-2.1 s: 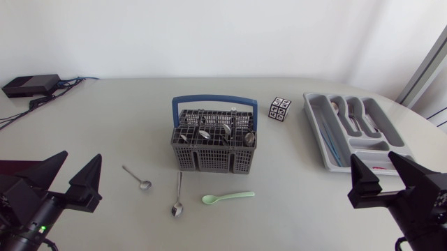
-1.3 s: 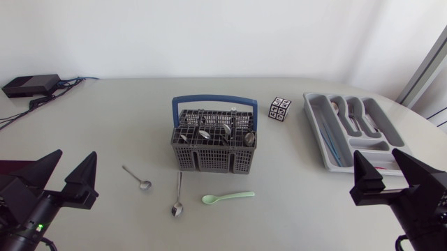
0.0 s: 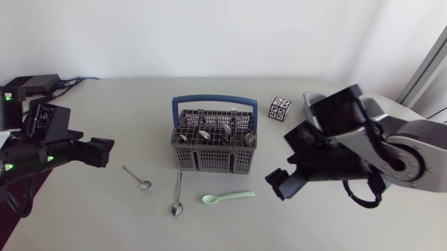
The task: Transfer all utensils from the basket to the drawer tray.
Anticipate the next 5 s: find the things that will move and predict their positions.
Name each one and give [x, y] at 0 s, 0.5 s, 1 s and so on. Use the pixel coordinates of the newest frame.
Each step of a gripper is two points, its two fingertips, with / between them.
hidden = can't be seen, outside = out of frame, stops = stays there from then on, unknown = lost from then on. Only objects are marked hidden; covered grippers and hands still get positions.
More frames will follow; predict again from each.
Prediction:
light green plastic spoon: [227, 197] [227, 197] [227, 197] [227, 197] [233, 202] [269, 201] [339, 182] [378, 166] [386, 162] [381, 167] hidden
robot's left gripper: [83, 134]/[117, 143] [104, 138]/[128, 161] [116, 148]/[128, 181] [119, 154]/[127, 187] [120, 157]/[127, 190] [121, 159]/[127, 191] [124, 155]/[128, 186] [125, 156]/[128, 187] [128, 162]/[128, 192] [133, 170]/[126, 198] [139, 159]/[129, 184]
robot's right gripper: [265, 181]/[290, 162] [244, 214]/[252, 181] [235, 220]/[238, 188] [232, 212]/[232, 192] [231, 206]/[231, 202] [262, 203]/[262, 201] [337, 184]/[337, 182] [381, 167]/[381, 165] [386, 167]/[384, 160] [382, 176]/[373, 147] [345, 213]/[335, 176]

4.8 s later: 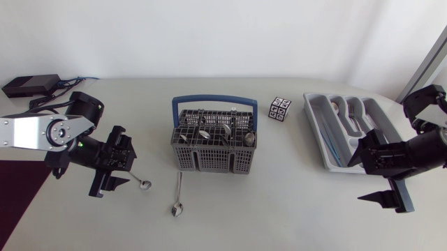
small round metal spoon: [138, 178] [138, 178] [140, 176] [152, 171] [164, 166] [194, 137] [224, 107] [242, 94] [245, 123] [298, 137] [356, 149]
robot's left gripper: [137, 156]/[129, 181] [143, 164]/[131, 187] [143, 166]/[131, 188] [134, 182]/[119, 205] [161, 169]/[161, 170] [213, 115]/[214, 115] [240, 114]/[241, 115] [248, 102]/[249, 102] [248, 96]/[249, 96] [198, 87]/[221, 108] [172, 151]/[172, 190]
robot's right gripper: [359, 202]/[348, 168] [326, 228]/[316, 187] [315, 237]/[306, 195] [300, 240]/[293, 197] [279, 208]/[287, 168] [237, 182]/[253, 150] [231, 130]/[245, 118] [230, 122]/[238, 117] [234, 126]/[234, 125] [289, 143]/[289, 143] [352, 154]/[352, 154]

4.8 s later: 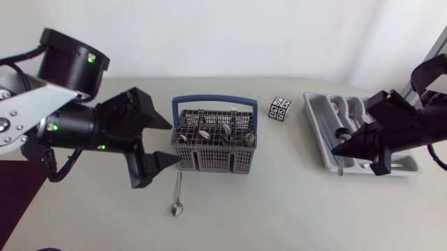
small round metal spoon: [342, 149] [378, 148] [387, 158] [382, 165] hidden hidden hidden hidden hidden hidden hidden
oval metal teaspoon: [178, 196] [178, 196] [178, 196] [178, 196] [178, 196] [178, 196] [178, 196] [178, 196] [178, 198] [179, 224] [217, 206]
robot's left gripper: [172, 127]/[182, 163] [175, 169]/[169, 206] [173, 177]/[161, 211] [174, 179]/[160, 210] [178, 183]/[157, 210] [184, 181]/[159, 201] [192, 185]/[162, 200] [195, 192]/[165, 205] [185, 198]/[154, 211] [195, 220]/[165, 241] [232, 196]/[217, 230]
robot's right gripper: [332, 155]/[332, 155] [373, 155]/[373, 155] [385, 162]/[385, 156] [389, 162]/[395, 136] [366, 186]/[370, 155] [350, 204]/[353, 171] [341, 211]/[342, 177] [339, 210]/[342, 176] [340, 210]/[343, 175] [338, 215]/[341, 178] [324, 214]/[331, 178]

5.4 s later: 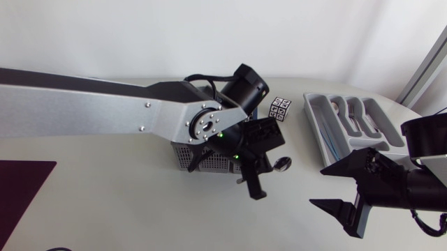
oval metal teaspoon: [265, 170] [289, 132] [306, 127] [325, 139] [343, 151] [370, 152] [392, 153] [383, 165] [383, 165] hidden hidden
robot's left gripper: [268, 154]/[278, 189] [285, 113]/[316, 134] [290, 89]/[328, 99] [283, 86]/[322, 96] [249, 50]/[287, 56] [192, 75]/[222, 93] [151, 95]/[179, 114] [137, 113]/[164, 132] [142, 126]/[164, 148] [163, 121]/[177, 155] [180, 124]/[174, 159]
robot's right gripper: [308, 204]/[320, 174] [285, 154]/[301, 140] [281, 123]/[290, 119] [281, 124]/[282, 124] [309, 159]/[309, 159] [378, 158]/[378, 158] [393, 159]/[393, 159] [395, 165]/[402, 144] [338, 160]/[350, 134] [280, 171]/[293, 144] [272, 174]/[286, 146]

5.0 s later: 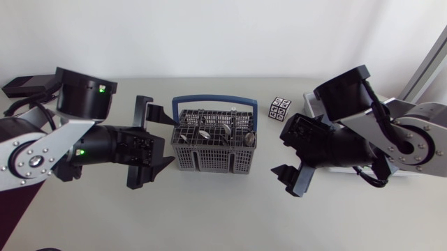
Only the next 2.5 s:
metal spoon: [187, 146] [187, 146] [187, 146] [189, 142] [184, 121] [190, 115]
robot's left gripper: [180, 124]/[174, 159] [191, 122]/[181, 148] [192, 123]/[181, 148] [193, 116]/[182, 142] [181, 87]/[174, 120] [173, 100]/[173, 101]
robot's right gripper: [272, 174]/[286, 146] [273, 182]/[286, 154] [273, 184]/[286, 157] [275, 188]/[288, 161] [272, 187]/[285, 159] [265, 179]/[281, 149]

